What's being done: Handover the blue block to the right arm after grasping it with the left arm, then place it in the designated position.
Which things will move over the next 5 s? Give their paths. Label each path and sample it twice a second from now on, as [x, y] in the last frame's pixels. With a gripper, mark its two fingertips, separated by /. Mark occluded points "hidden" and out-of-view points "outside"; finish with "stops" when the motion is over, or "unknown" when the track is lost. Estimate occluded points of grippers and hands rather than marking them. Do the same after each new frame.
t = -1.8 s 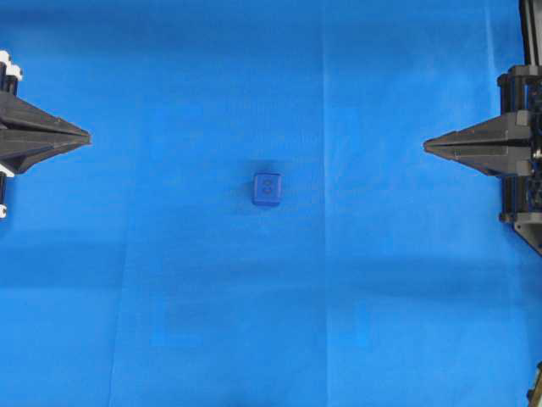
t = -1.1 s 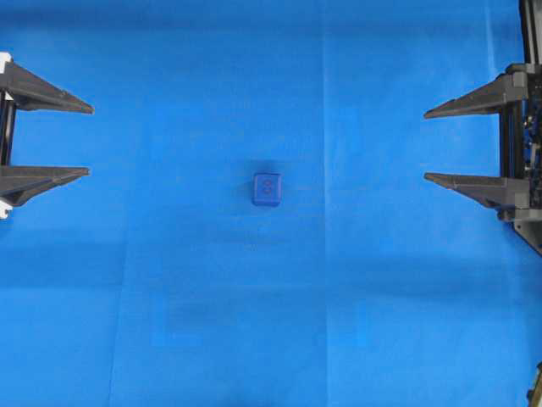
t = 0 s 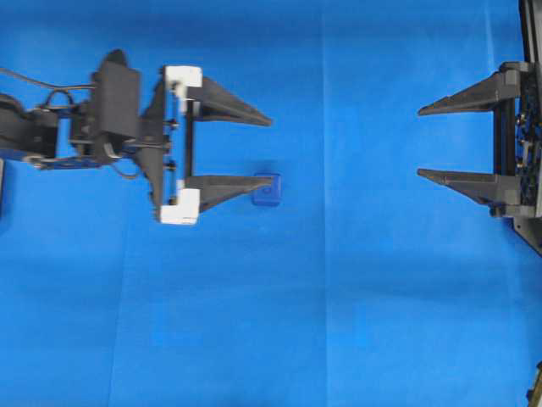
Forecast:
left gripper: [273, 122]/[273, 181] [289, 127]/[291, 180] [276, 142]/[276, 202] [273, 139]/[273, 201] [271, 137]/[271, 200] [272, 140]/[272, 201] [274, 145]/[274, 204] [276, 151]/[276, 206] [275, 161]/[275, 210] [274, 171]/[274, 212] [273, 176]/[273, 205]
right gripper: [418, 113]/[417, 172] [417, 113]/[417, 172] [415, 114]/[414, 173] [413, 116]/[413, 174] [412, 116]/[412, 174] [412, 116]/[411, 174] [410, 117]/[410, 174] [408, 117]/[407, 176] [405, 118]/[404, 176] stops

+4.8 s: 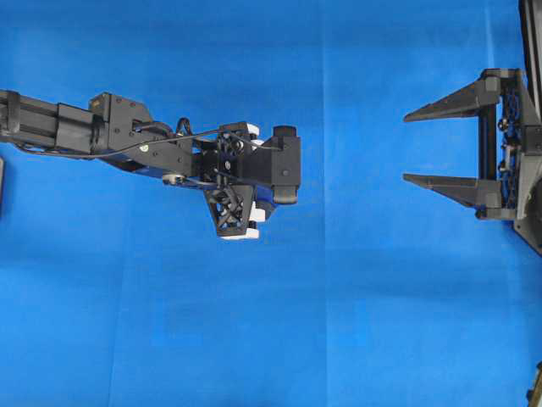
blue block: [267, 189] [266, 188] [263, 178] [261, 170] [259, 162] [258, 157] [258, 157] [257, 157] [254, 150] [249, 142] [241, 141]
left gripper: [274, 176]/[274, 206] [272, 175]/[272, 204] [271, 164]/[271, 196] [270, 153]/[270, 189] [270, 143]/[270, 181] [269, 137]/[269, 177] [269, 137]/[269, 177] [268, 135]/[268, 177] [263, 127]/[266, 174] [257, 118]/[264, 169] [253, 120]/[258, 169]

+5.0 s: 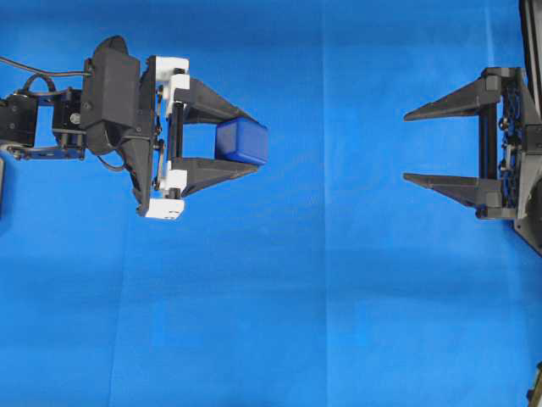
right gripper: [403, 118]/[402, 176] [404, 119]/[402, 172] [406, 127]/[401, 162] [408, 135]/[401, 159] [409, 137]/[401, 159] [408, 137]/[400, 159] [406, 138]/[399, 160] [377, 139]/[373, 161] [314, 141]/[315, 160] [251, 144]/[257, 159] [215, 144]/[224, 158]

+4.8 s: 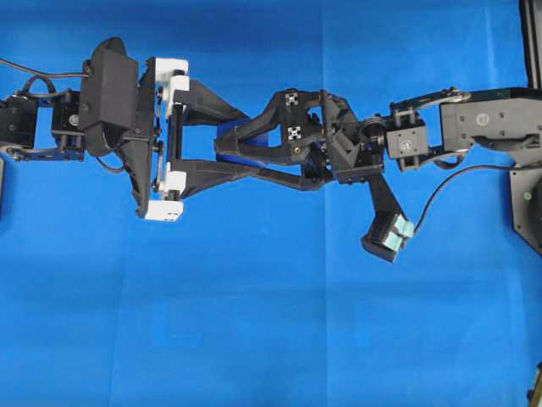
blue block: [242, 142] [242, 143] [241, 143] [261, 141] [285, 139] [343, 129] [360, 129] [364, 140] [365, 138] stops
right gripper: [215, 145]/[224, 159] [214, 143]/[224, 156] [214, 140]/[224, 154] [233, 136]/[243, 152] [258, 132]/[268, 150] [317, 121]/[327, 140] [335, 116]/[345, 144] [340, 118]/[349, 163] [341, 116]/[347, 163] stops

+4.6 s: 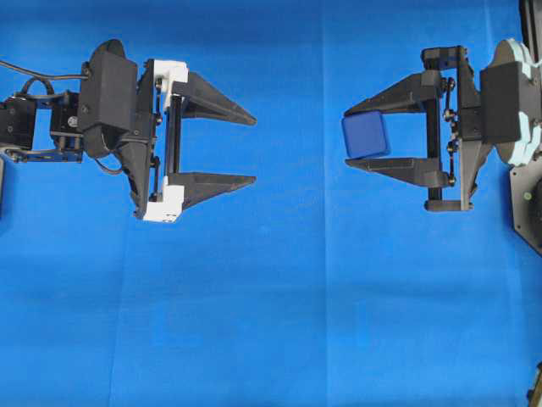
blue block: [366, 135] [366, 135] [367, 135] [368, 136] [371, 141] [375, 146] [362, 157] [309, 176] [266, 183] [257, 185] [256, 185]
right gripper: [343, 114]/[345, 162] [344, 114]/[345, 162] [345, 114]/[346, 162] [346, 114]/[346, 162] [349, 121]/[350, 167] [353, 127]/[354, 171] [341, 139]/[343, 181] [293, 160]/[295, 199] [255, 169]/[254, 203] [246, 172]/[245, 204] [246, 171]/[244, 204]

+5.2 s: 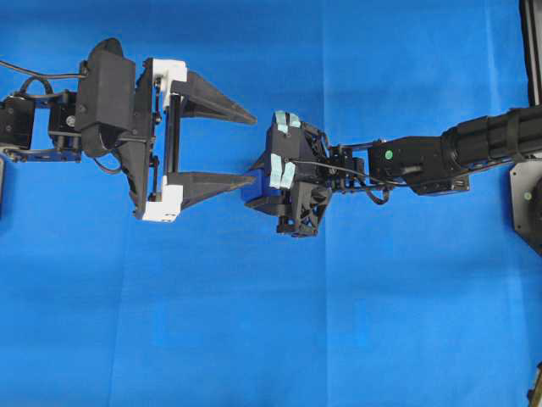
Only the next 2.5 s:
blue block: [257, 186] [265, 187] [273, 188] stops
right gripper: [246, 170]/[245, 204] [253, 163]/[251, 203] [259, 156]/[257, 202] [287, 139]/[285, 192] [330, 121]/[329, 178] [335, 114]/[334, 173]

